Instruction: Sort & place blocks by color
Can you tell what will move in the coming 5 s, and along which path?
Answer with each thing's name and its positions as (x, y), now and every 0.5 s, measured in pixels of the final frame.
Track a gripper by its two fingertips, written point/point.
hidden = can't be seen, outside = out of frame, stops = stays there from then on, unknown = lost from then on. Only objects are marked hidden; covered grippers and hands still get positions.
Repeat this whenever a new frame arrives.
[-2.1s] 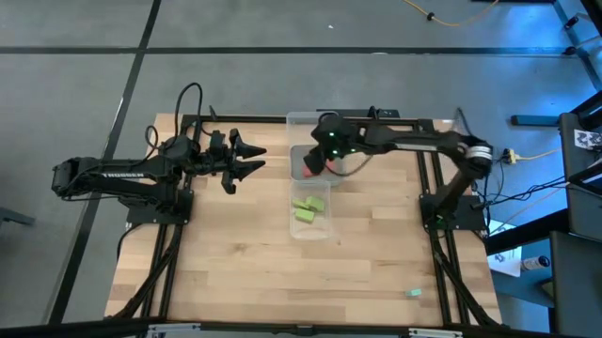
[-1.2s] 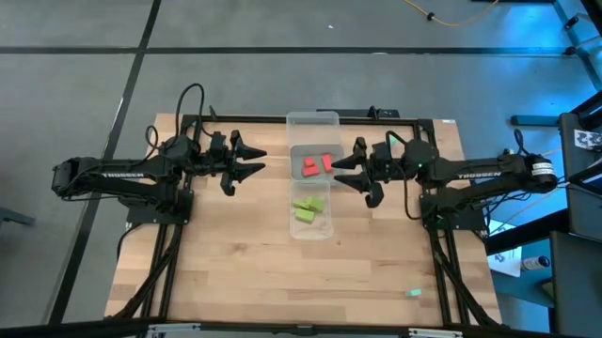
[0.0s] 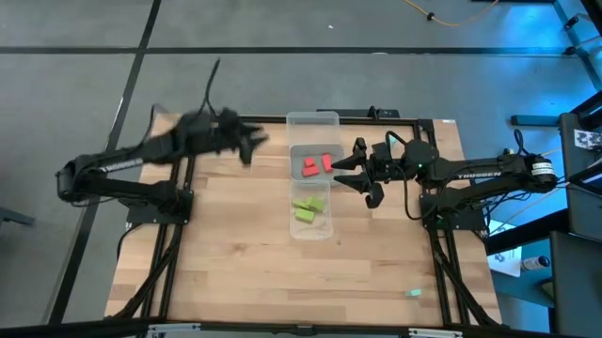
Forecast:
long teal block: hidden (214, 146) hidden hidden hidden hidden hidden hidden hidden hidden (270, 153)
robot's left gripper: (265, 130)/(269, 138) (219, 133)/(229, 131) (210, 149)/(218, 143) (209, 146)/(216, 139) (210, 147)/(217, 140) (209, 146)/(215, 138) (212, 147)/(218, 140) (212, 147)/(217, 142) (218, 133)/(220, 131) (256, 126)/(257, 127) (272, 152)/(272, 155)

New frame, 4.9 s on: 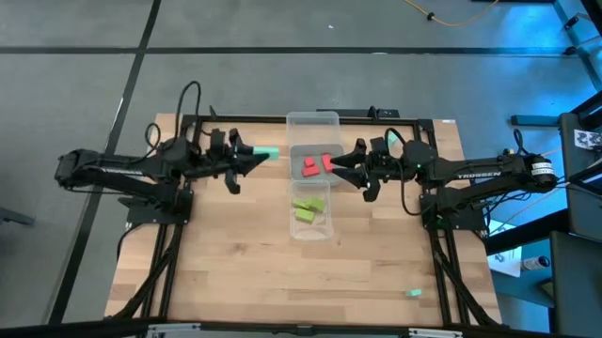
long teal block: (266, 153) (291, 158) (303, 163) (305, 164) (309, 162) (331, 153) (346, 144) (336, 135) (325, 127) hidden hidden
robot's left gripper: (269, 152)/(269, 154) (292, 157)/(292, 159) (307, 164)/(307, 167) (307, 166)/(307, 168) (307, 162)/(307, 169) (275, 138)/(275, 147) (252, 131)/(252, 141) (252, 130)/(252, 140) (251, 127)/(252, 136) (250, 123)/(251, 132) (250, 123)/(251, 131)
robot's right gripper: (333, 170)/(331, 161) (324, 174)/(322, 164) (312, 175)/(311, 165) (312, 172)/(311, 165) (312, 171)/(312, 168) (338, 157)/(338, 154) (355, 151)/(355, 148) (334, 141)/(335, 138) (329, 130)/(331, 129) (324, 135)/(326, 134) (322, 133)/(326, 131)

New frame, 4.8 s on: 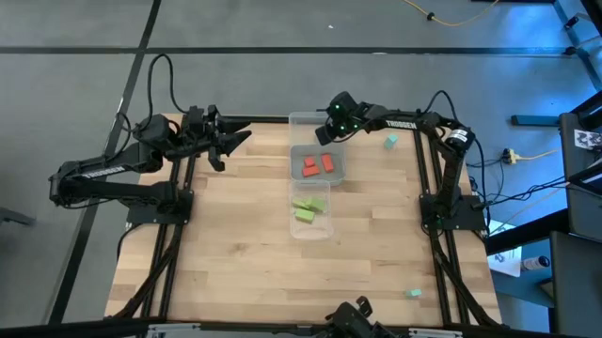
robot's right gripper: (323, 134)/(327, 132) (324, 122)/(329, 119) (347, 152)/(351, 145) (368, 161)/(364, 149) (366, 152)/(364, 141) (385, 126)/(398, 127) (387, 133)/(399, 137) (386, 134)/(397, 139) (385, 135)/(396, 142) (386, 134)/(395, 140) (384, 132)/(392, 133)

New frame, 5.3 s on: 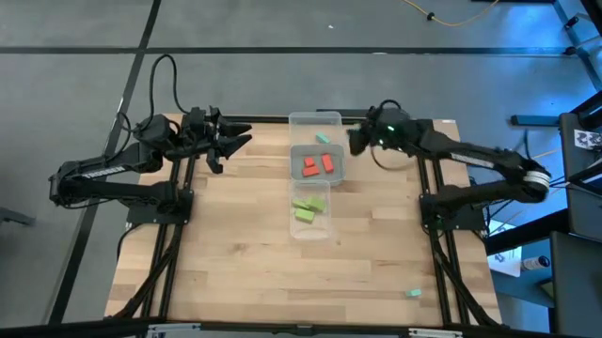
thick teal block: (358, 131) (340, 147) (338, 143) hidden hidden hidden hidden (321, 130) stops
robot's left gripper: (251, 127)/(252, 136) (264, 137)/(264, 146) stops
robot's right gripper: (349, 130)/(354, 127) (340, 148)/(340, 140) (339, 147)/(339, 140) (316, 117)/(321, 112) (320, 131)/(326, 128) (314, 133)/(329, 128) (327, 128)/(341, 116) (360, 160)/(358, 143) (365, 160)/(362, 141) stops

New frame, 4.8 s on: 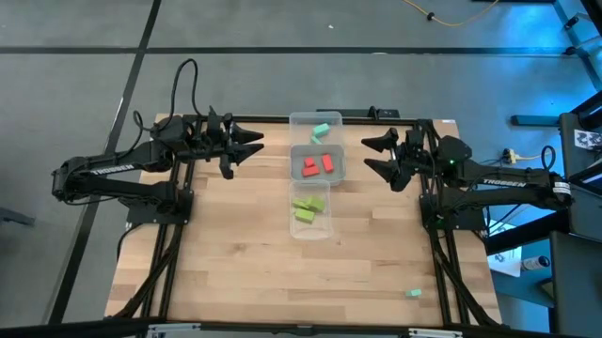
thin teal block: (413, 293) (413, 293) (413, 293) (413, 293) hidden hidden hidden hidden hidden hidden (378, 270)
robot's right gripper: (365, 160)/(362, 141) (353, 197)/(352, 180) (404, 274)/(403, 253) (420, 300)/(415, 276) (413, 302)/(410, 279) (412, 297)/(410, 282) (412, 295)/(410, 287) (412, 296)/(412, 292) (413, 296)/(412, 292) (418, 299)/(416, 295) (379, 276)/(378, 272)

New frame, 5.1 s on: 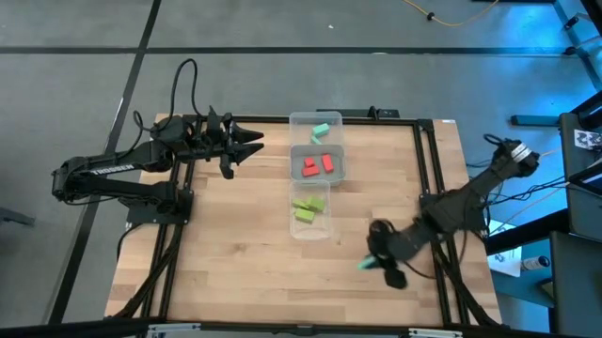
thin teal block: (367, 262) (308, 207) (307, 188) (306, 170) (306, 151) (305, 140) (305, 133) hidden hidden hidden hidden
robot's right gripper: (367, 268)/(366, 264) (306, 213)/(305, 209) (301, 157)/(300, 153) (301, 154)/(301, 150) (302, 155)/(301, 151) (300, 157)/(300, 153) (307, 122)/(309, 119) (320, 124)/(323, 122) (319, 133)/(322, 131) stops

